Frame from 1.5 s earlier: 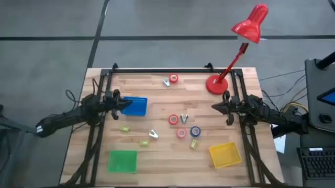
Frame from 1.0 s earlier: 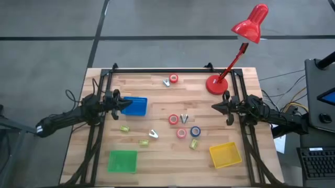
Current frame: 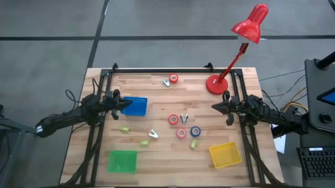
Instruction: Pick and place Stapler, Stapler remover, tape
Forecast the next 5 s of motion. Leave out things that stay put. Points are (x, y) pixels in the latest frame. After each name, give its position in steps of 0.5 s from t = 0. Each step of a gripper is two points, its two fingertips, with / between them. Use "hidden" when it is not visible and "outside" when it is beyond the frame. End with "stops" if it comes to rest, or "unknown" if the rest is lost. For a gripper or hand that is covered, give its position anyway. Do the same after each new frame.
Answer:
blue tape roll: (195, 131) (195, 131) (195, 131) (195, 131) (195, 131) (195, 131) (195, 131) (196, 131) (196, 131) (200, 137) (214, 149)
robot's right gripper: (211, 106)/(211, 106) (211, 106)/(211, 106) (213, 103)/(213, 103) (207, 105)/(207, 105) (199, 108)/(201, 104) (195, 122)/(197, 117) (195, 129)/(197, 123) (196, 128)/(197, 124) (196, 126)/(196, 125) (199, 134)/(199, 133) (219, 149)/(219, 148)

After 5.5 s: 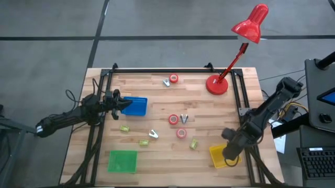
robot's right gripper: (230, 150)/(231, 149) (230, 151)/(231, 149) (230, 151)/(232, 148) (213, 144)/(214, 141) (188, 140)/(188, 136) (181, 141)/(181, 134) (181, 139)/(181, 134) (182, 138)/(182, 135) (182, 136)/(182, 135) (190, 138)/(190, 137) (212, 148)/(212, 147)

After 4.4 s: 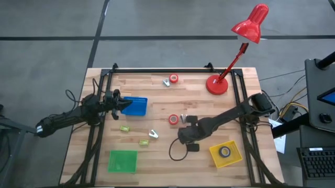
robot's left gripper: (133, 102)/(133, 102) (133, 102)/(133, 103) (133, 102)/(133, 103) (133, 102)/(133, 103) (133, 102)/(133, 103) (133, 102)/(133, 103) (133, 102)/(133, 103) (133, 102)/(133, 103) (133, 102)/(133, 103) (133, 99)/(133, 100) (130, 93)/(130, 94)
robot's right gripper: (188, 136)/(188, 135) (204, 147)/(204, 146) (225, 154)/(225, 153) (224, 155)/(224, 154) (224, 157)/(225, 154) (220, 150)/(222, 145) (198, 142)/(199, 137) (201, 136)/(202, 133) (206, 136)/(206, 136) (212, 133)/(212, 133) (214, 132)/(214, 132)

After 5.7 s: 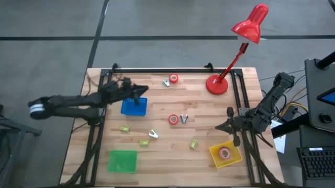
red tape roll: (173, 78) (173, 78) (173, 78) (173, 78) (173, 78) (173, 78) (173, 79) (173, 80) (174, 83) (175, 85) (175, 86)
robot's left gripper: (149, 85)/(149, 86) (170, 78)/(173, 84) (175, 73)/(179, 79) (174, 75)/(178, 80) (173, 75)/(177, 80) (174, 79)/(176, 82) (175, 80)/(175, 81) (178, 83)/(178, 83) (175, 82)/(177, 86) (172, 83)/(174, 90) (174, 87)/(174, 87)

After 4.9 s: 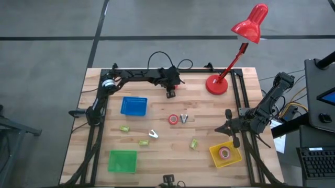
red tape roll: (174, 85) (180, 88) (188, 100) (196, 122) (195, 136) (195, 137) (194, 138) (195, 137) (204, 138) (218, 141) (231, 145)
robot's left gripper: (174, 86)/(174, 87) (174, 89)/(174, 90) (192, 98)/(192, 99) (192, 124)/(192, 125) (191, 135)/(190, 136) (191, 137)/(190, 138) (191, 137)/(190, 138) (193, 136)/(191, 138) (199, 121)/(195, 126) stops
robot's right gripper: (215, 131)/(215, 130) (215, 131)/(215, 130) (214, 131)/(214, 131) (212, 132)/(212, 132) (206, 138)/(205, 130) (199, 140)/(200, 129) (196, 140)/(196, 131) (196, 140)/(195, 136) (205, 141)/(205, 137) (216, 145)/(217, 142) (233, 147)/(236, 145)

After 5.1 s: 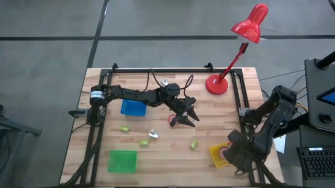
red tape roll: (173, 120) (173, 120) (173, 120) (173, 120) (173, 120) (172, 121) (174, 123) (185, 138) (187, 139) (189, 141) (189, 142)
robot's left gripper: (199, 120)/(195, 126) (199, 120)/(196, 125) (198, 120)/(195, 125) (177, 115)/(178, 121) (173, 118)/(174, 124) (174, 121)/(174, 126) (176, 124)/(176, 125) (183, 142)/(182, 143) (187, 143)/(185, 144) stops
robot's right gripper: (234, 148)/(237, 145) (237, 150)/(241, 147) (237, 150)/(243, 145) (227, 148)/(233, 140) (226, 147)/(231, 140) (225, 147)/(231, 140) (221, 146)/(225, 138) (206, 145)/(208, 136) (195, 145)/(198, 134) (189, 145)/(191, 135) (188, 143)/(189, 139)

